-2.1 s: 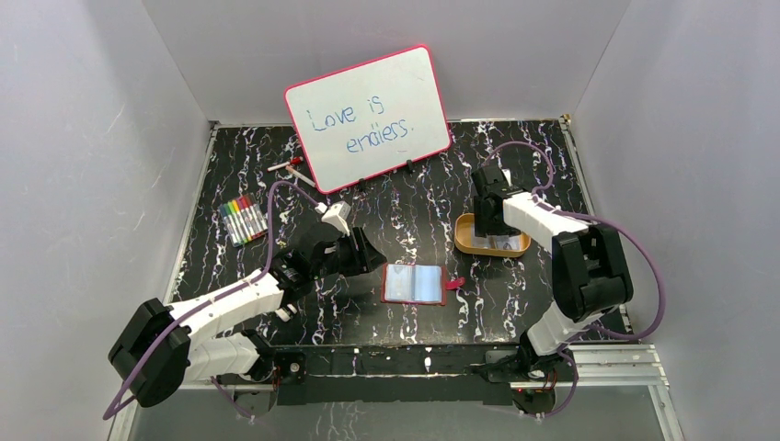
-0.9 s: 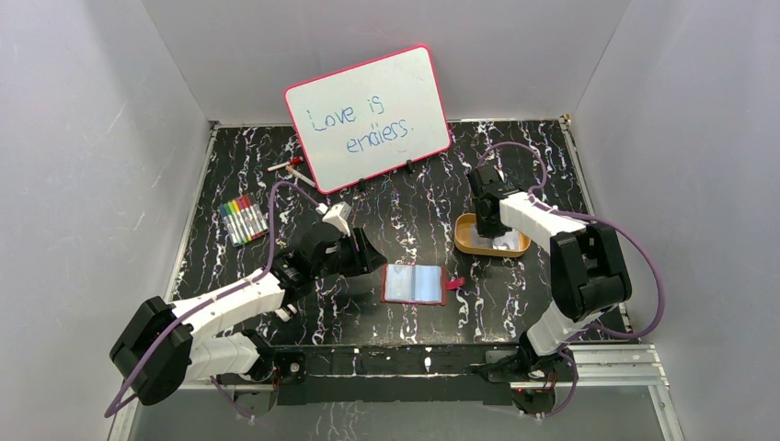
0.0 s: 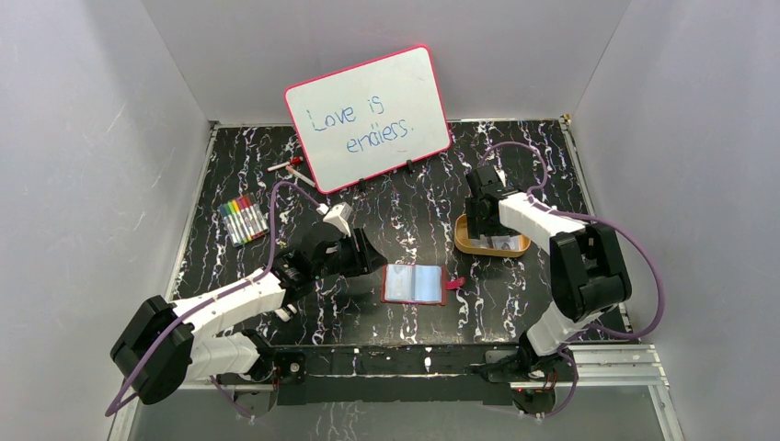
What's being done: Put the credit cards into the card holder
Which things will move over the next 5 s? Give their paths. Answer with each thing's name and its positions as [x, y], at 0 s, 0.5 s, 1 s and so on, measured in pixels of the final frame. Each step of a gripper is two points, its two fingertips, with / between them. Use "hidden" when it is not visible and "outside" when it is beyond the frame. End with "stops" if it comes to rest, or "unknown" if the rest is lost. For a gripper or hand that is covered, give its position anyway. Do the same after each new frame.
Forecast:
white credit card: [492, 240] [491, 239] [491, 239] [491, 239] [492, 237] [493, 235] [496, 233] hidden [400, 191] [399, 202] [396, 207]
robot's left gripper: [373, 262]/[386, 260] [373, 262]/[386, 260] [373, 263]/[386, 260] [373, 263]/[386, 261] [373, 263]/[386, 261] [374, 263]/[387, 261] [374, 263]/[387, 261] [369, 256]/[382, 253] [338, 205]/[357, 195] [368, 199]/[374, 179] [380, 203]/[381, 182]
robot's right gripper: [482, 236]/[510, 235] [489, 239]/[504, 238] [490, 237]/[496, 237] [492, 236]/[495, 235] [495, 234]/[496, 234] [502, 233]/[502, 233] [509, 233]/[509, 233] [508, 207]/[508, 207] [415, 203]/[415, 203] [408, 211]/[408, 211] [405, 214]/[405, 214]

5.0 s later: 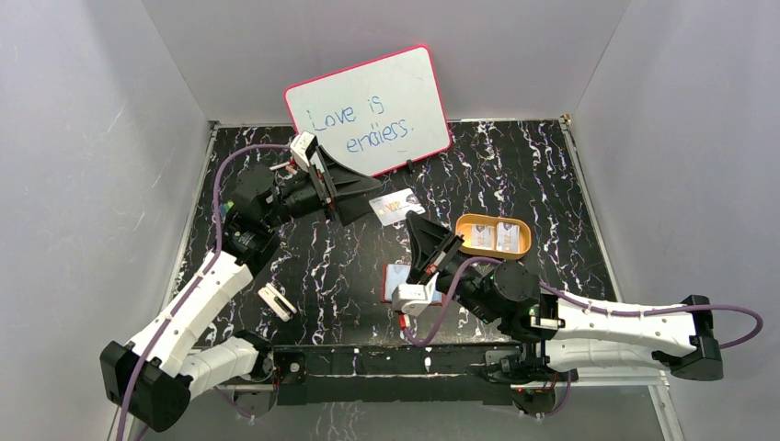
white credit card: [396, 207] [392, 211] [387, 214] [380, 211] [347, 201] [340, 202] [337, 203] [348, 202] [379, 196] [418, 265] [421, 277]
robot's left gripper: [380, 202]/[381, 182] [388, 203]/[388, 194] [390, 207]/[390, 202] [392, 208]/[392, 207] [348, 192]/[349, 191] [337, 196]/[337, 195] [337, 195]/[337, 195] [339, 196]/[339, 195] [325, 200]/[334, 192] [374, 259]/[386, 256] [380, 277]/[388, 275]
robot's right gripper: [404, 214]/[404, 214] [400, 220]/[400, 220] [394, 222]/[394, 222] [391, 229]/[393, 216] [379, 232]/[406, 201] [364, 213]/[371, 213] [353, 214]/[355, 216] [343, 213]/[344, 214] [380, 208]/[380, 208] [429, 275]/[429, 275] [425, 284]/[425, 284]

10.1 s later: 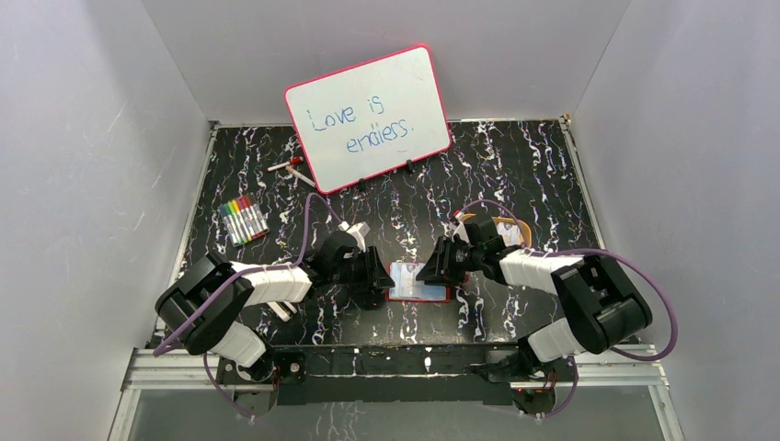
robot's left gripper: [384, 286]/[394, 284] [384, 286]/[394, 284] [385, 286]/[394, 284] [385, 286]/[394, 284] [385, 286]/[394, 285] [372, 272]/[386, 270] [389, 273]/[398, 271] [391, 278]/[399, 277] stops
robot's right gripper: [417, 277]/[424, 281] [409, 277]/[415, 280] [406, 275]/[414, 278] [408, 274]/[416, 276] [402, 275]/[410, 277] [410, 261]/[420, 262] [428, 280]/[438, 283] [426, 281]/[436, 284] [419, 280]/[428, 283] [427, 275]/[437, 277] [430, 281]/[440, 283]

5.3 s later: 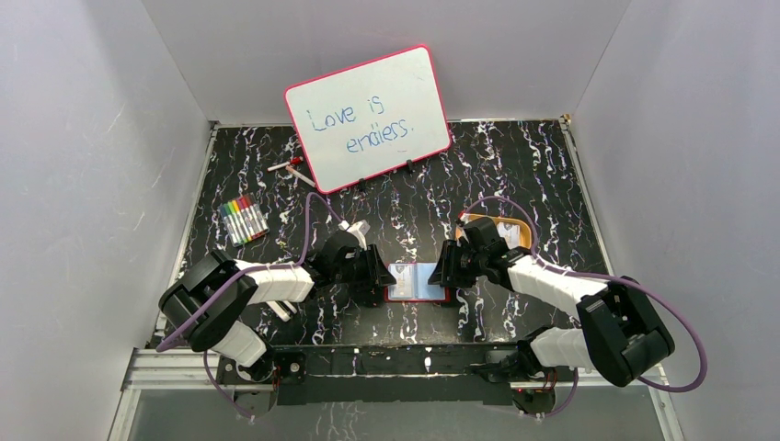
robot's right gripper: [429, 281]/[440, 283] [423, 281]/[433, 284] [419, 279]/[428, 282] [430, 280]/[441, 282] [434, 279]/[445, 282] [434, 277]/[446, 280] [431, 280]/[442, 283] [422, 280]/[432, 282] [414, 277]/[423, 280] [409, 275]/[417, 279] [408, 274]/[415, 278]

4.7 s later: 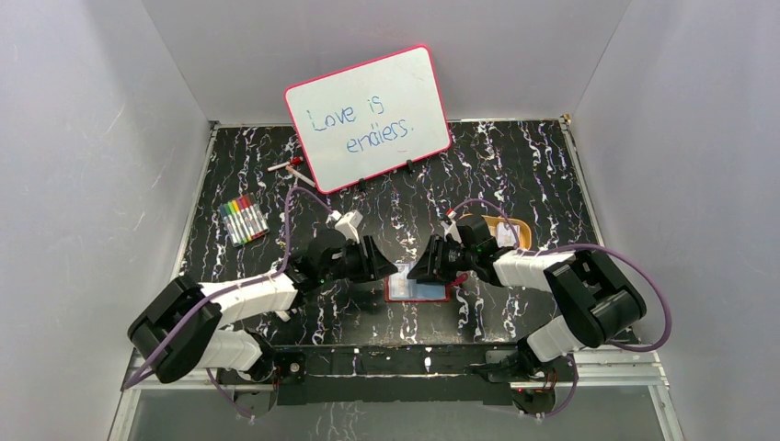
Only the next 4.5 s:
robot's left gripper: [385, 270]/[397, 269] [394, 281]/[405, 278] [405, 273]/[416, 269] [404, 273]/[416, 269] [399, 269]/[413, 262] [403, 269]/[417, 262] [409, 271]/[416, 269] stops

